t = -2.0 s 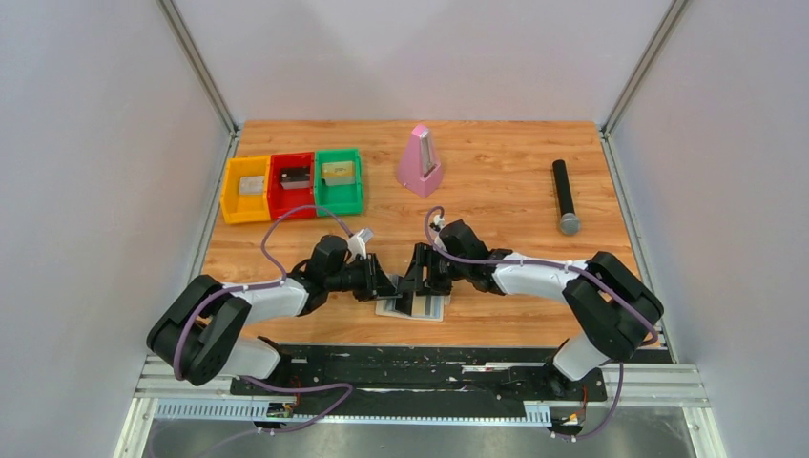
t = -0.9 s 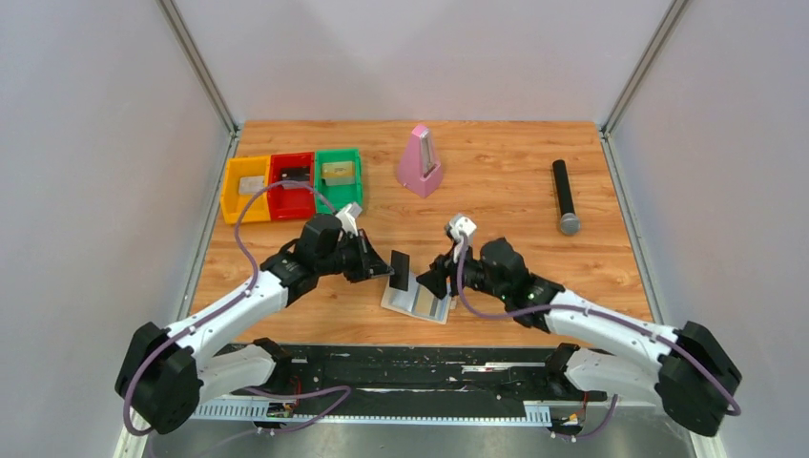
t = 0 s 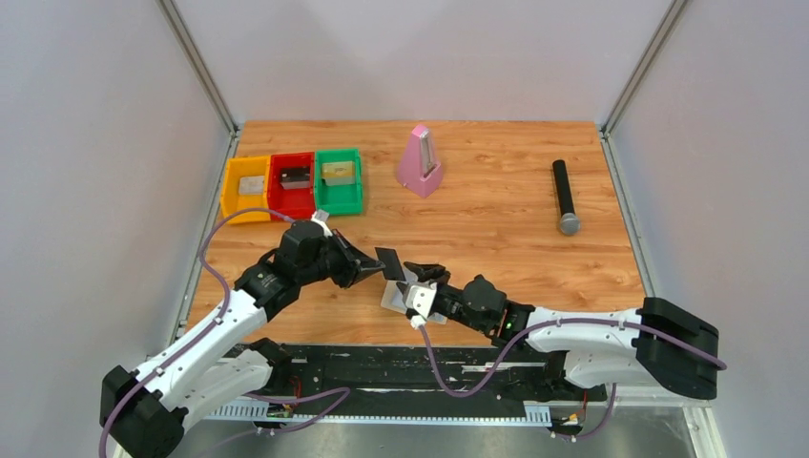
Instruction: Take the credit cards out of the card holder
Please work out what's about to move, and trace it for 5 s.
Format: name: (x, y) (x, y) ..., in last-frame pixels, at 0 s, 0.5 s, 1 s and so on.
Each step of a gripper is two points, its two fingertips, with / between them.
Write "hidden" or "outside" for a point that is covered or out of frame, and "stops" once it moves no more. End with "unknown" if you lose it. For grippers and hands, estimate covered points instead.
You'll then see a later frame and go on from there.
black credit card: (391, 264) (395, 260) (402, 263) (410, 268) (407, 287) (401, 307) (400, 306) (407, 289) (413, 274) (417, 279) (417, 287)
robot's left gripper: (383, 264)/(383, 264) (381, 264)/(386, 257) (369, 264)/(381, 258) (380, 265)/(392, 266) (395, 268)/(403, 276) (400, 280)/(404, 284) (404, 285)/(404, 285) (405, 270)/(405, 270) (403, 252)/(403, 252) (400, 256)/(405, 257) (403, 269)/(407, 272)
robot's right gripper: (398, 282)/(403, 265) (401, 268)/(402, 266) (415, 258)/(416, 257) (428, 259)/(429, 258) (415, 291)/(415, 290) (411, 296)/(411, 296) (409, 296)/(409, 294) (412, 291)/(422, 281) (414, 281)/(417, 278) (421, 288)/(422, 287) (422, 295)/(422, 294)

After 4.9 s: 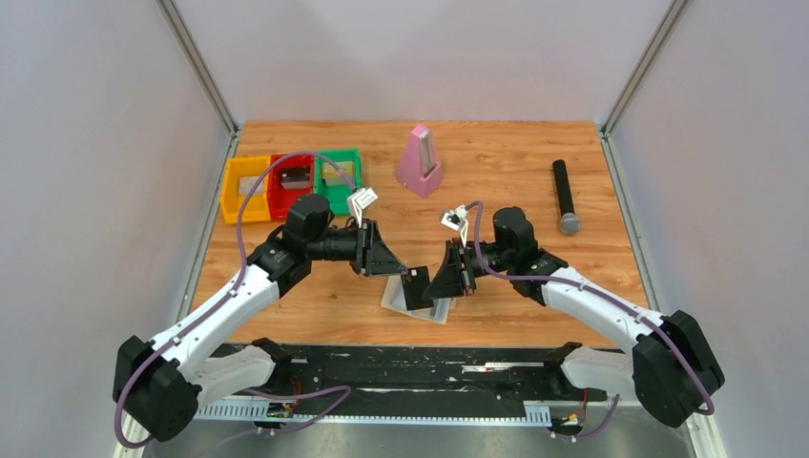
black credit card: (417, 287) (416, 287) (380, 231) (320, 185) (284, 167) (294, 174) stops
robot's left gripper: (402, 267)/(407, 269) (405, 274)/(405, 274) (371, 227)/(371, 227) (285, 178)/(285, 178) (268, 167)/(268, 167) (280, 172)/(280, 172) (283, 170)/(283, 170) (284, 172)/(286, 166) (282, 173)/(286, 165) stops
robot's right gripper: (422, 295)/(422, 294) (421, 294)/(421, 291) (430, 271)/(442, 250) (432, 270)/(448, 254) (429, 266)/(448, 253) (429, 260)/(450, 248) stops

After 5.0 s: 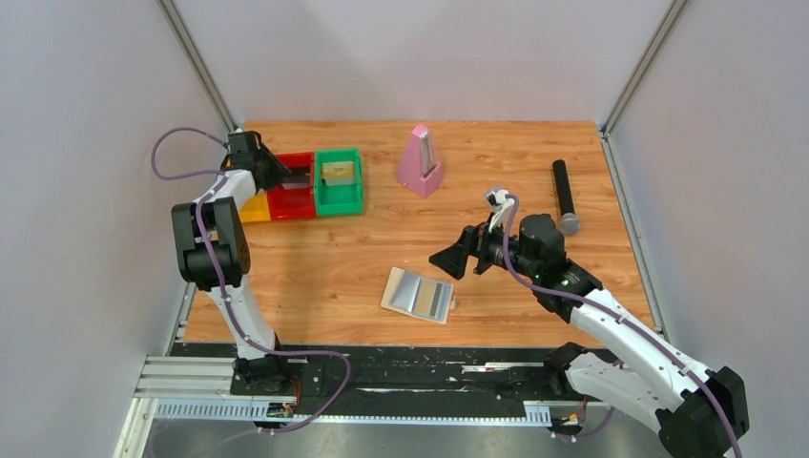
robot's left gripper: (280, 179)/(287, 171) (285, 173)/(293, 165) (345, 215)/(354, 211) (387, 271)/(394, 270) (400, 282)/(405, 281) (403, 290)/(407, 290) (404, 296)/(409, 296) (401, 297)/(406, 297) (399, 299)/(404, 298) (395, 300)/(400, 299) (391, 299)/(396, 298)
robot's right gripper: (430, 258)/(453, 245) (430, 254)/(452, 251) (428, 272)/(442, 277) (432, 289)/(443, 295) (429, 292)/(440, 298) (432, 296)/(440, 300) (430, 295)/(435, 297) (427, 293)/(435, 295) stops

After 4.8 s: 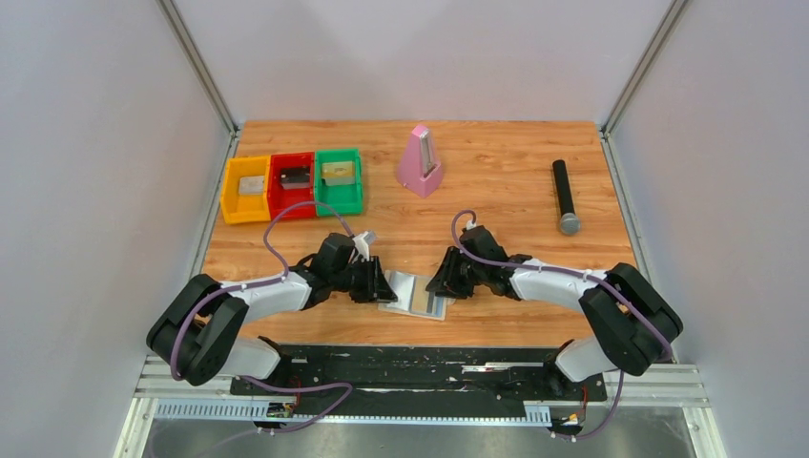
robot's right gripper: (427, 288)/(435, 292) (428, 288)/(436, 292) (428, 290)/(436, 293) (428, 291)/(436, 294) (426, 289)/(434, 292) (425, 288)/(434, 291) (420, 288)/(428, 291) (415, 285)/(423, 288) (422, 290)/(431, 293) (416, 288)/(425, 292) (411, 290)/(419, 293)

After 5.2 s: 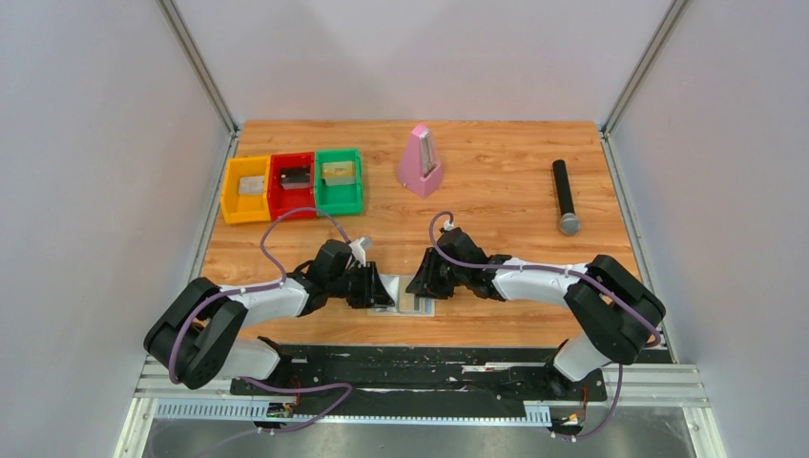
robot's left gripper: (388, 304)/(394, 303) (382, 298)/(390, 297) (373, 301)/(380, 301) (378, 301)/(380, 301) (381, 303)/(383, 302) (382, 303)/(383, 303) (382, 303)/(383, 303) (373, 302)/(378, 302) (375, 301)/(375, 301) (389, 297)/(389, 297) (389, 297)/(389, 297)
robot's right gripper: (407, 289)/(416, 293) (414, 290)/(423, 293) (414, 291)/(423, 294) (413, 291)/(422, 293) (408, 290)/(416, 293) (406, 289)/(414, 293) (401, 286)/(409, 289) (395, 288)/(402, 291) (399, 286)/(407, 290) (416, 286)/(426, 289) (423, 290)/(432, 293)

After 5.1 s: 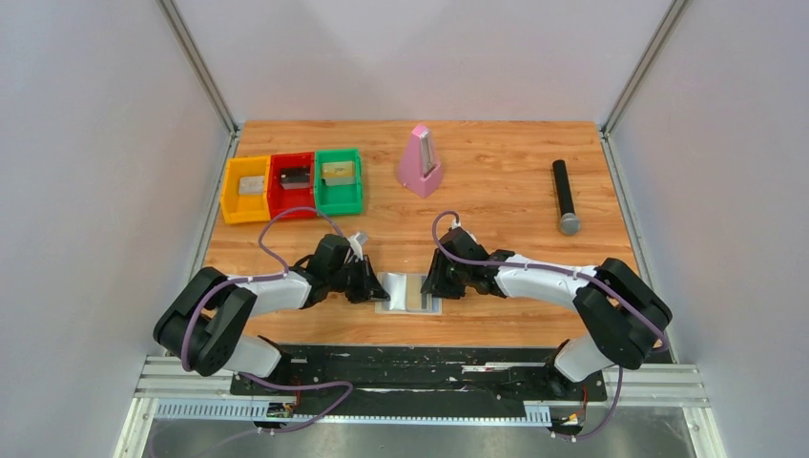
robot's left gripper: (389, 297)/(389, 297) (390, 297)/(390, 297) (391, 297)/(391, 297) (390, 298)/(390, 298) (375, 293)/(379, 292) (374, 288)/(378, 287) (376, 286)/(380, 285) (388, 288)/(388, 288) (386, 297)/(386, 297) stops
robot's right gripper: (423, 291)/(432, 293) (420, 291)/(429, 293) (415, 288)/(425, 290) (408, 287)/(416, 289) (395, 285)/(403, 287) (395, 285)/(404, 287) (392, 284)/(403, 286) (396, 285)/(405, 286) (399, 288)/(408, 290) stops

